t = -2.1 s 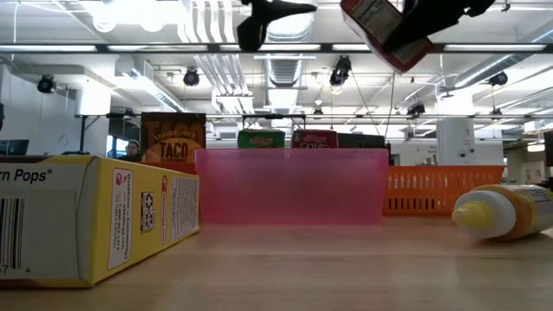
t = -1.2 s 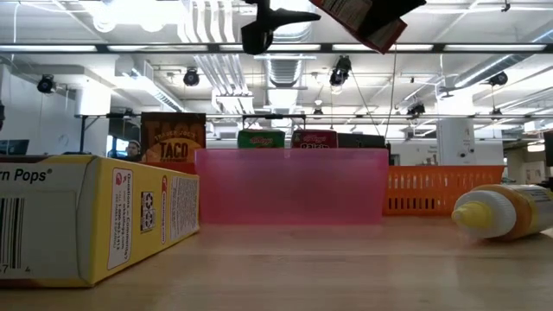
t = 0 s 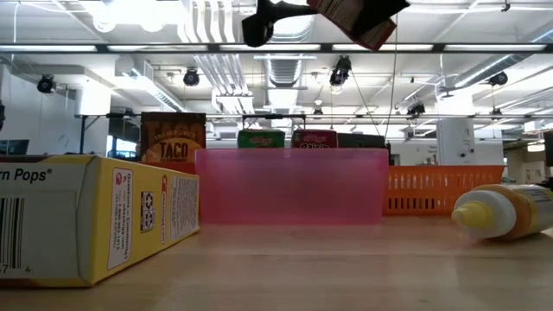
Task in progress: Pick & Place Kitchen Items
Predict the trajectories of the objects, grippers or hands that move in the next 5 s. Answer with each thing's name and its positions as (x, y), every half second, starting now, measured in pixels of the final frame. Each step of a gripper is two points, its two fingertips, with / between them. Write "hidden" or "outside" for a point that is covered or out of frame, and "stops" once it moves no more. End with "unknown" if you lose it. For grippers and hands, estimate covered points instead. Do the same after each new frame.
red Froot Loops cereal box: (350, 10) (337, 38) (330, 45) (329, 48) (327, 52) (330, 50) (333, 49) (329, 54) (323, 61) (317, 69) (293, 77)
robot's left gripper: (313, 13)/outside (299, 39)/(313, 8) (298, 57)/(314, 29) (301, 54)/(313, 32) (301, 55)/(311, 38) (291, 53)/(300, 35) (290, 50)/(298, 32) (292, 49)/(299, 32) (291, 50)/(298, 33) (282, 59)/(290, 44) (257, 60)/(257, 48)
robot's right gripper: (354, 38)/(354, 30) (342, 61)/(344, 47) (334, 64)/(338, 50) (332, 65)/(337, 50) (332, 66)/(337, 48) (352, 58)/(356, 47) (342, 55)/(346, 44) (336, 53)/(340, 38) (332, 47)/(334, 35) (344, 35)/(348, 25) (384, 43)/(396, 33)

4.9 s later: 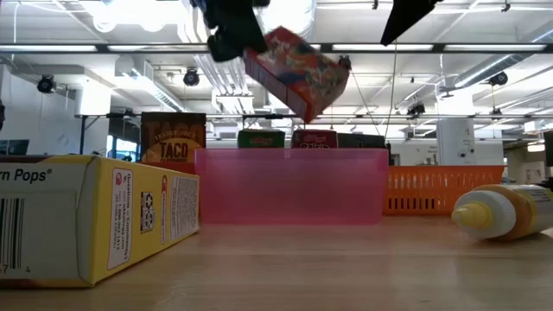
red Froot Loops cereal box: (296, 73) (271, 99) (268, 118) (262, 139) (258, 159) (258, 167) stops
robot's left gripper: (258, 66)/(260, 54) (245, 75)/(244, 69) (247, 92)/(245, 89) (244, 109)/(243, 108) (239, 131)/(237, 131) (246, 135)/(243, 136) (243, 135)/(240, 136) (238, 126)/(234, 125) (225, 71)/(224, 64) (204, 28)/(208, 23) (187, 43)/(190, 33)
robot's right gripper: (384, 45)/(394, 35) (391, 50)/(404, 38) (401, 66)/(413, 52) (411, 72)/(424, 59) (419, 84)/(431, 71) (417, 86)/(430, 72) (417, 86)/(429, 72) (416, 86)/(428, 72) (413, 84)/(426, 72) (383, 71)/(402, 66) (383, 78)/(400, 74)

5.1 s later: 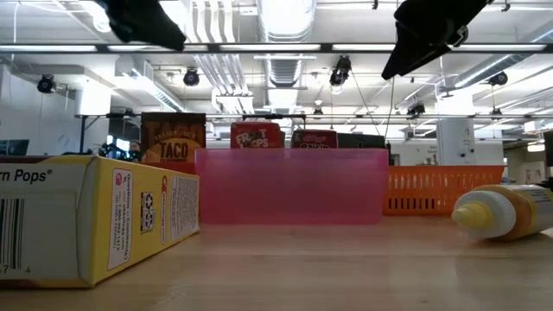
yellow squeeze bottle: (512, 212) (512, 212) (512, 212) (512, 212) (512, 212) (512, 212) (512, 212) (512, 212) (512, 212) (517, 213) (523, 214)
robot's left gripper: (182, 48)/(185, 40) (158, 79)/(158, 72) (161, 65)/(159, 54) (166, 50)/(163, 39) (166, 53)/(163, 39) (165, 57)/(163, 44) (166, 64)/(164, 51) (168, 73)/(166, 59) (167, 84)/(166, 71) (168, 89)/(167, 77) (168, 90)/(167, 77)
robot's right gripper: (384, 79)/(399, 75) (395, 62)/(399, 63) (403, 59)/(404, 60) outside outside outside (409, 20)/(371, 43) (440, 99)/(381, 113) (471, 164)/(410, 162) (515, 225)/(449, 210) (501, 242)/(467, 232)

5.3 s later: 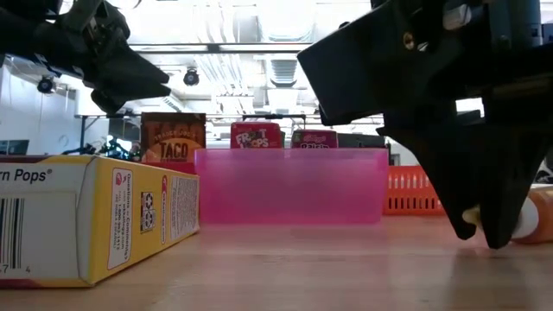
yellow squeeze bottle: (527, 214) (508, 151) (427, 25) (402, 36) (400, 86) (398, 121) (399, 149) (395, 162) (394, 170) stops
robot's left gripper: (168, 91)/(167, 79) (168, 92)/(167, 80) (168, 93)/(168, 81) (168, 93)/(168, 81) (168, 93)/(168, 81) (169, 92)/(168, 80) (169, 92)/(168, 80) (169, 92)/(168, 80) (169, 92)/(168, 80) (169, 92)/(168, 80) (154, 75)/(143, 57)
robot's right gripper: (492, 238)/(481, 235) (458, 141)/(449, 141) outside outside (392, 50)/(391, 52) (387, 81)/(386, 83) (384, 113)/(384, 114) (378, 133)/(377, 133) (377, 134)/(375, 135) (368, 112)/(366, 115) (342, 26)/(341, 32)

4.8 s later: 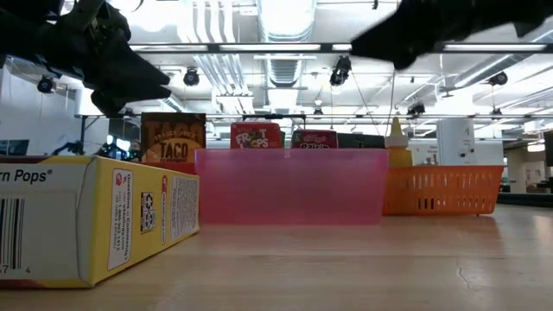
robot's left gripper: (168, 93)/(168, 80) (104, 75)/(83, 55) (3, 99)/outside outside outside outside outside outside outside outside outside
robot's right gripper: (350, 49)/(348, 56) (339, 25)/(339, 28) (342, 46)/(341, 48) (342, 45)/(341, 49) (342, 48)/(342, 50) (343, 50)/(343, 52) (343, 49)/(342, 52) (344, 52)/(343, 54) stops

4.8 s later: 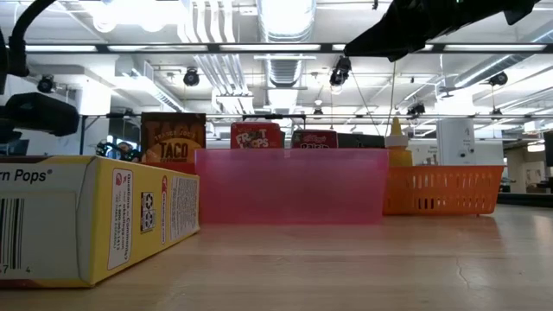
robot's right gripper: (345, 53)/(344, 55) (345, 54)/(344, 55) (346, 54)/(345, 56) (360, 37)/(359, 38) outside outside outside outside outside outside outside

